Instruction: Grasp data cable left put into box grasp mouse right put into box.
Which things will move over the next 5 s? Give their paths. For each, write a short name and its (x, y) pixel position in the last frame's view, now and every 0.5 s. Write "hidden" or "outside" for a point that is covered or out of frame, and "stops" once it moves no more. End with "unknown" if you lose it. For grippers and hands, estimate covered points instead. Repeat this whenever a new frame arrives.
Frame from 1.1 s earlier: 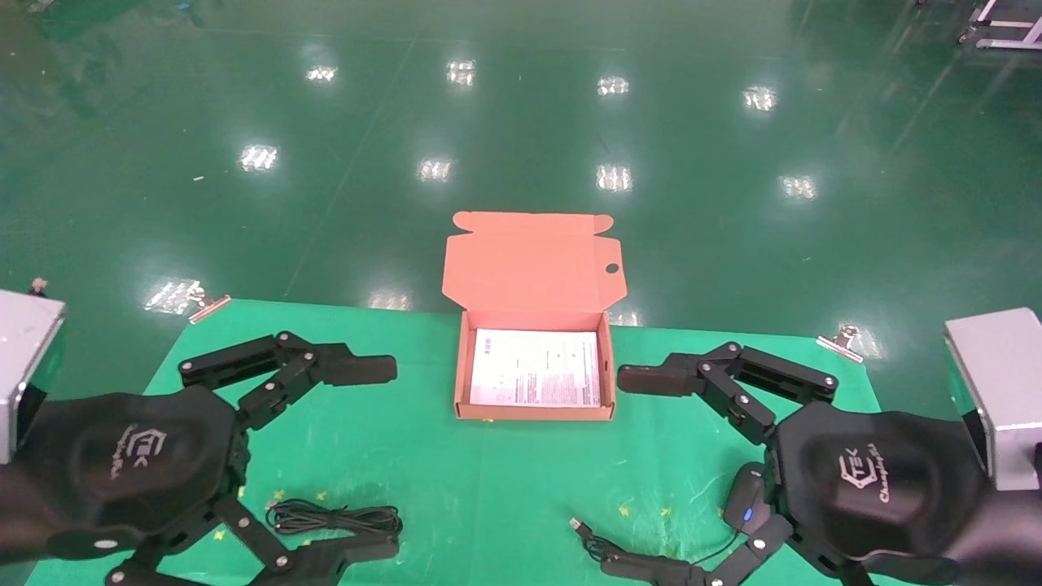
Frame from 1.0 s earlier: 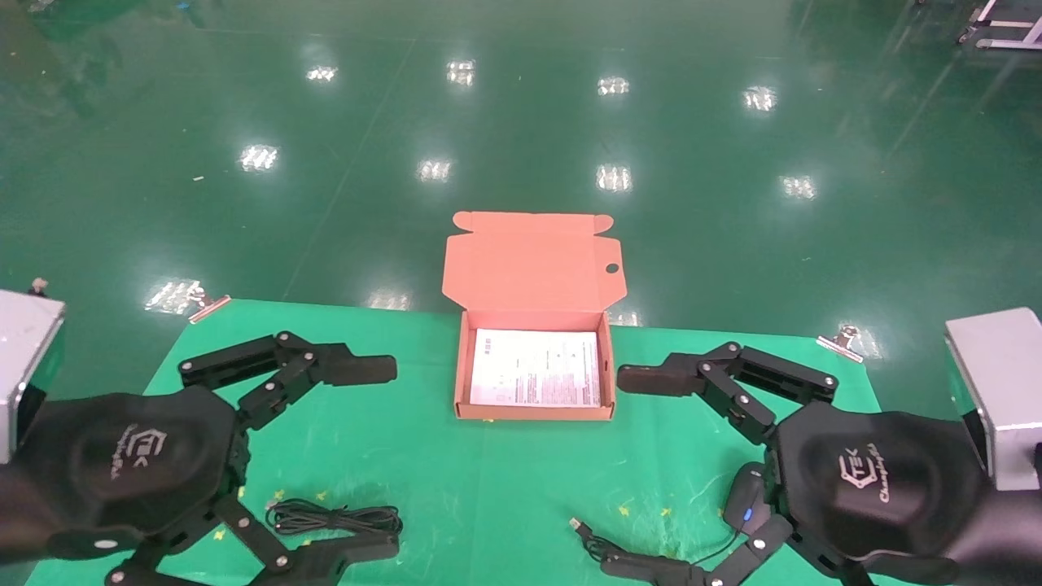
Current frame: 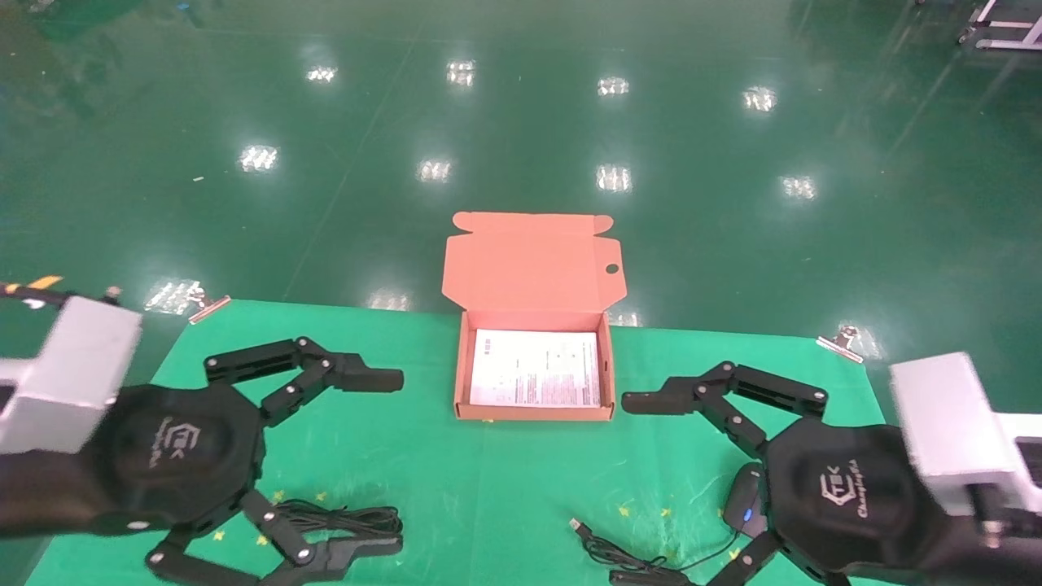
black coiled data cable: (334, 519) (334, 519) (334, 519) (334, 519) (334, 519) (334, 519) (334, 519) (334, 519) (339, 516) (337, 510) (326, 457)
robot's left gripper: (359, 468) (353, 508) (316, 520) (316, 526) (327, 527) (327, 517) (329, 517) (332, 518) (334, 519) (333, 515) (315, 439)
robot's right gripper: (666, 497) (678, 542) (717, 556) (703, 568) (675, 577) (663, 580) (662, 581) (659, 580) (657, 580) (656, 574) (683, 459)

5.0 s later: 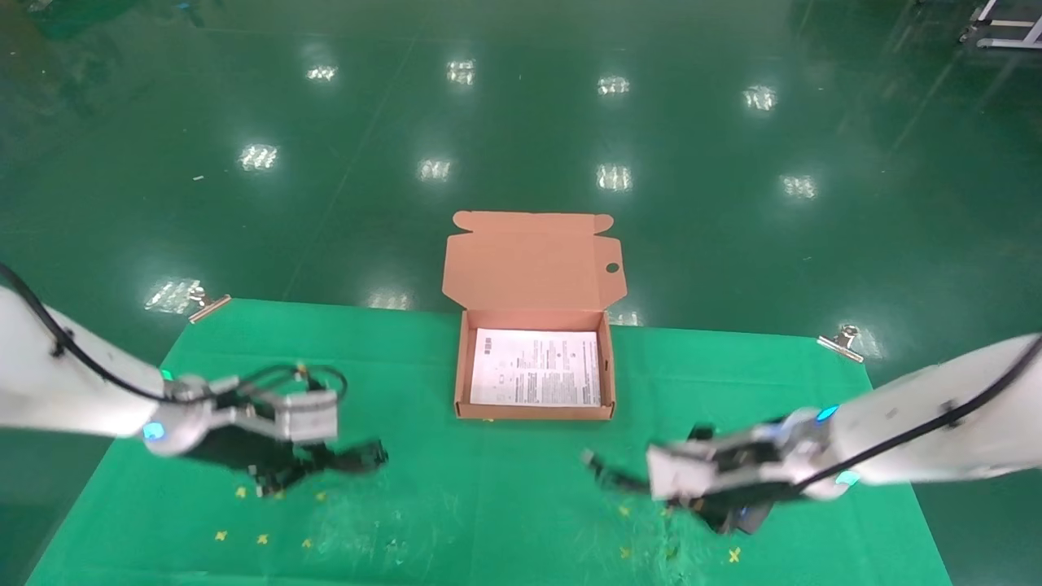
black coiled data cable: (324, 466) (348, 342) (373, 219) (368, 160) (320, 197) (282, 226) (283, 226) (310, 231) (440, 263) (522, 316) (539, 341)
black wired mouse: (751, 498) (670, 389) (589, 279) (533, 234) (514, 287) (500, 336) (508, 368) (514, 380) stops
robot's left gripper: (316, 447) (333, 302) (369, 177) (354, 170) (289, 217) (263, 229) (262, 230) (295, 236) (440, 269) (515, 322) (522, 330)
robot's right gripper: (679, 471) (700, 269) (596, 102) (554, 95) (538, 185) (516, 268) (534, 309) (556, 290) (656, 241) (716, 248) (726, 253)

